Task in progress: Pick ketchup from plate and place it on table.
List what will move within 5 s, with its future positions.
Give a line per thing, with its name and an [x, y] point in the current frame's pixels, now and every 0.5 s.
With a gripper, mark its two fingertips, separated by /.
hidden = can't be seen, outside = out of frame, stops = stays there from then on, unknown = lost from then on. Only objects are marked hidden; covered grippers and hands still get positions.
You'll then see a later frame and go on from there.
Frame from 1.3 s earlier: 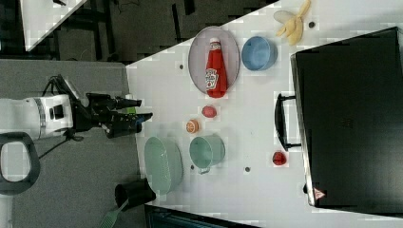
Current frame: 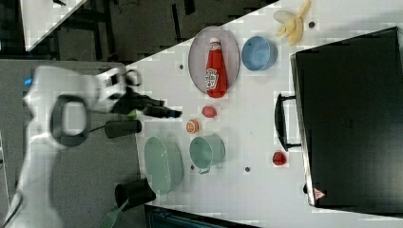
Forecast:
red plush ketchup bottle: [216, 71] [216, 70] [216, 70] [216, 70] [215, 67] [197, 63] [205, 82] [218, 105] [230, 127] [243, 127] [249, 127]
black robot gripper: [182, 113]/[164, 103] [198, 102]/[183, 94] [213, 91]/[202, 85] [227, 80]/[218, 77] [225, 78]/[218, 76] [208, 76]/[201, 74] [216, 97]/[208, 94] [226, 121]/[218, 117] [237, 145]/[229, 140] [242, 141]/[234, 137] [231, 137]/[217, 129]

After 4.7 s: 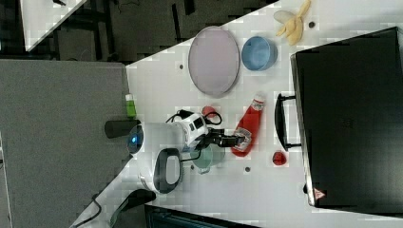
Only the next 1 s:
black robot gripper: [244, 140]/[236, 135] [221, 135]/[202, 124] [180, 130]/[161, 115]

